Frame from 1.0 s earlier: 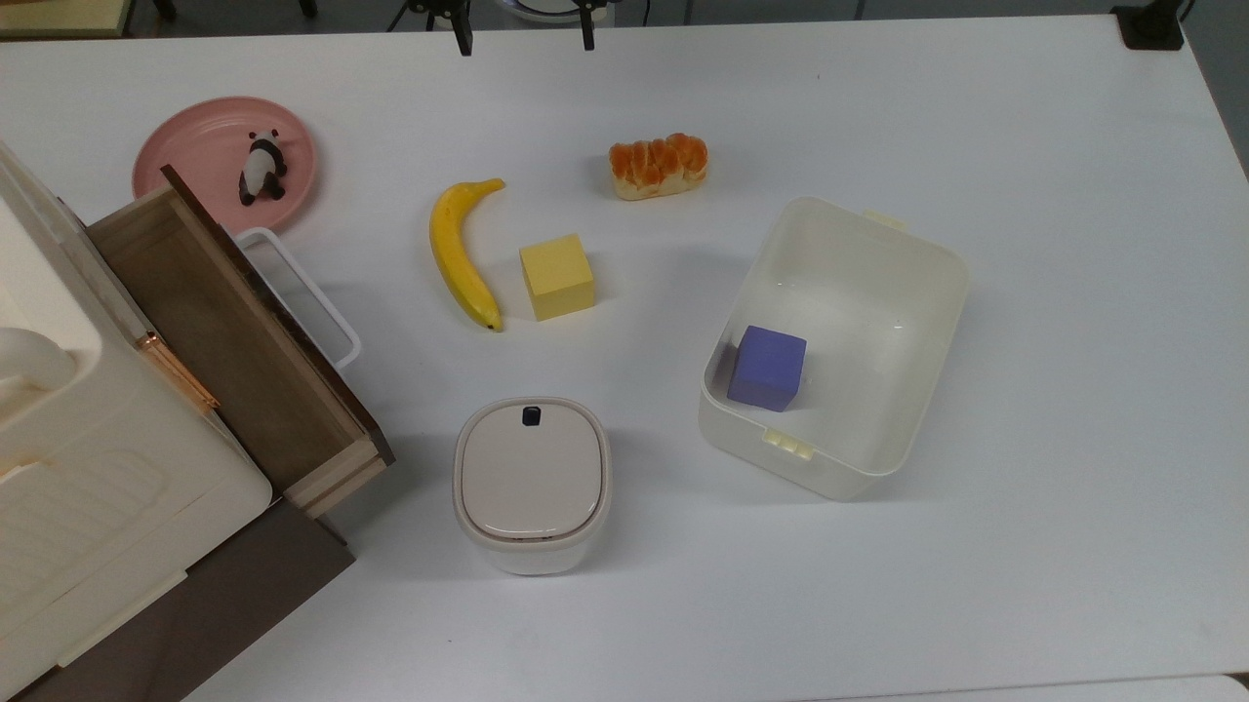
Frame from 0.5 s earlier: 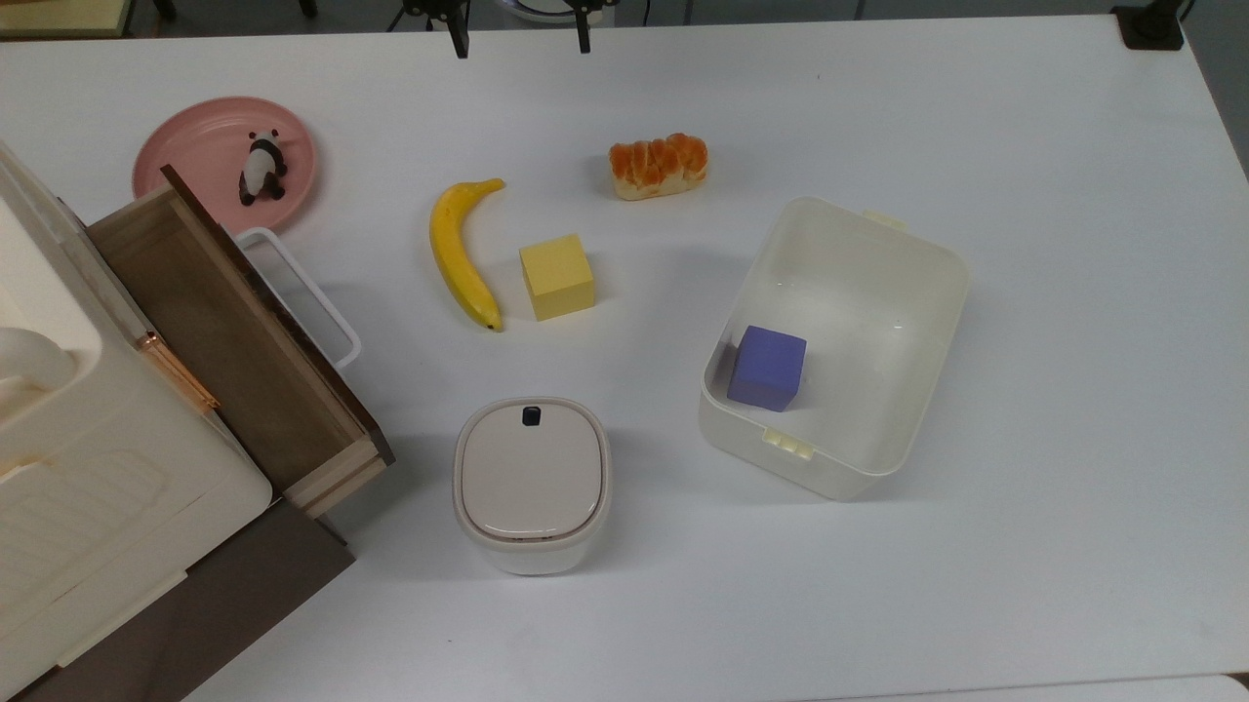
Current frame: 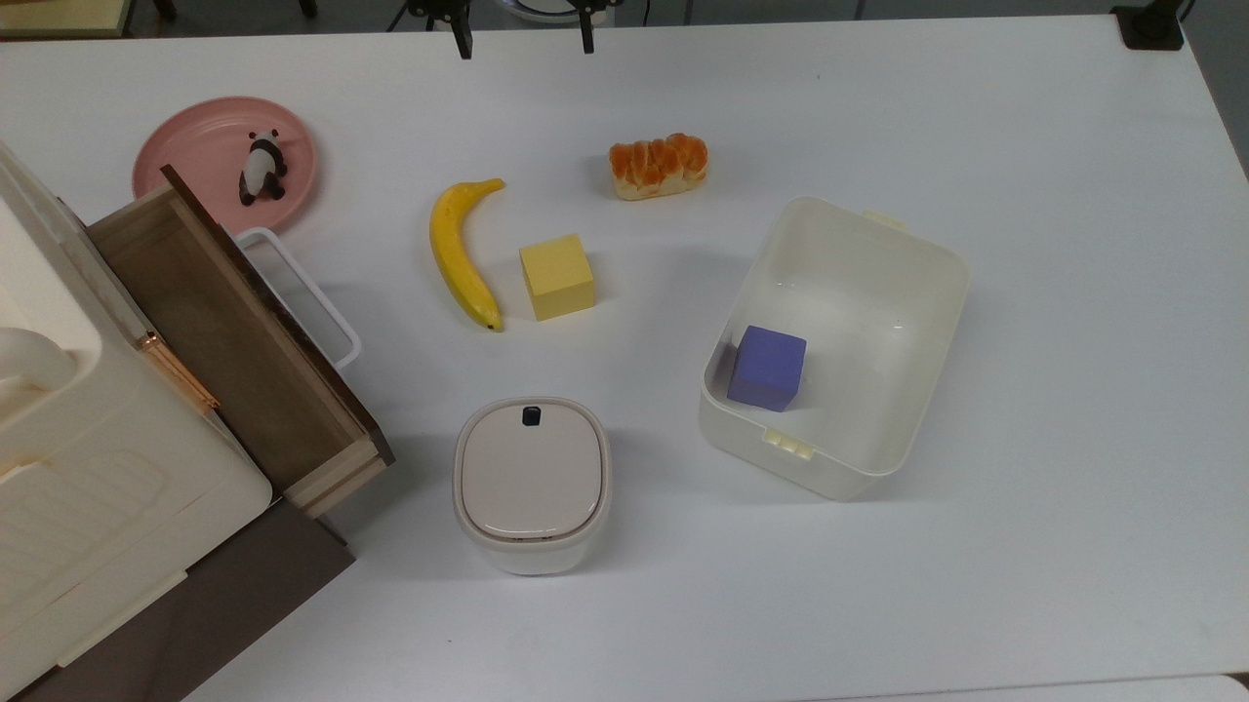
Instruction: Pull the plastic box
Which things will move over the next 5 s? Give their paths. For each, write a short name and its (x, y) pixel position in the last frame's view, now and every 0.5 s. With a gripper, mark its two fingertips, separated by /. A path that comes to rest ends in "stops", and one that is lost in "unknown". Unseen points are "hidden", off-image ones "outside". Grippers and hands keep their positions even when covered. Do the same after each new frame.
translucent white plastic box: (835, 347) (835, 347) (835, 347) (835, 347) (835, 347) (835, 347) (835, 347) (835, 347) (835, 347) (835, 347) (812, 336)
robot gripper: (466, 58)/(587, 53) (466, 58)/(589, 53) (466, 58)/(589, 53) (468, 58)/(591, 53) (497, 69)/(619, 58) (587, 94)/(691, 47) (672, 235)/(741, 167) (748, 319)/(797, 248) (759, 356)/(799, 287) (753, 351)/(790, 283) (723, 311)/(760, 243)

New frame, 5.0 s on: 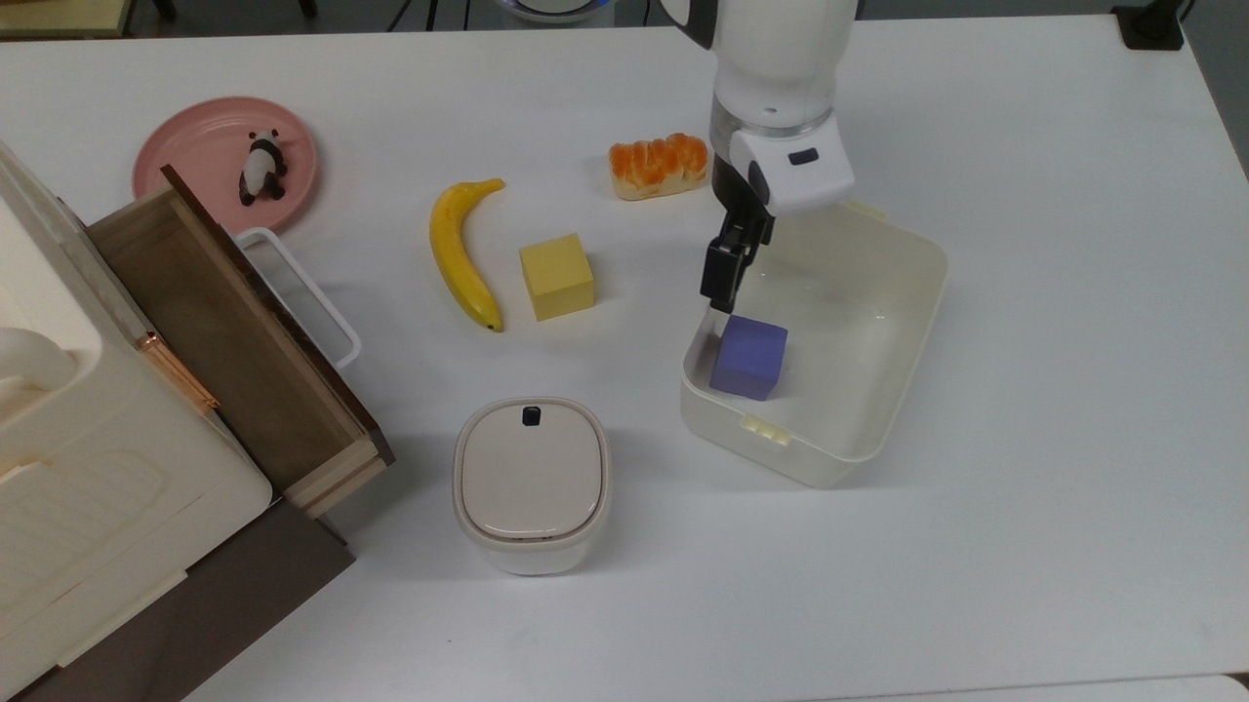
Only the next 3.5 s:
translucent white plastic box: (816, 337) (776, 318) (737, 295) (725, 289) stops
purple cube: (749, 359) (715, 341) (679, 317) (668, 310) stops
robot gripper: (726, 312)/(763, 244) (688, 299)/(731, 233) (652, 274)/(698, 208) (641, 257)/(697, 198) (569, 129)/(677, 111) (457, 48)/(569, 50) (376, 2)/(494, 18) (390, 8)/(517, 12)

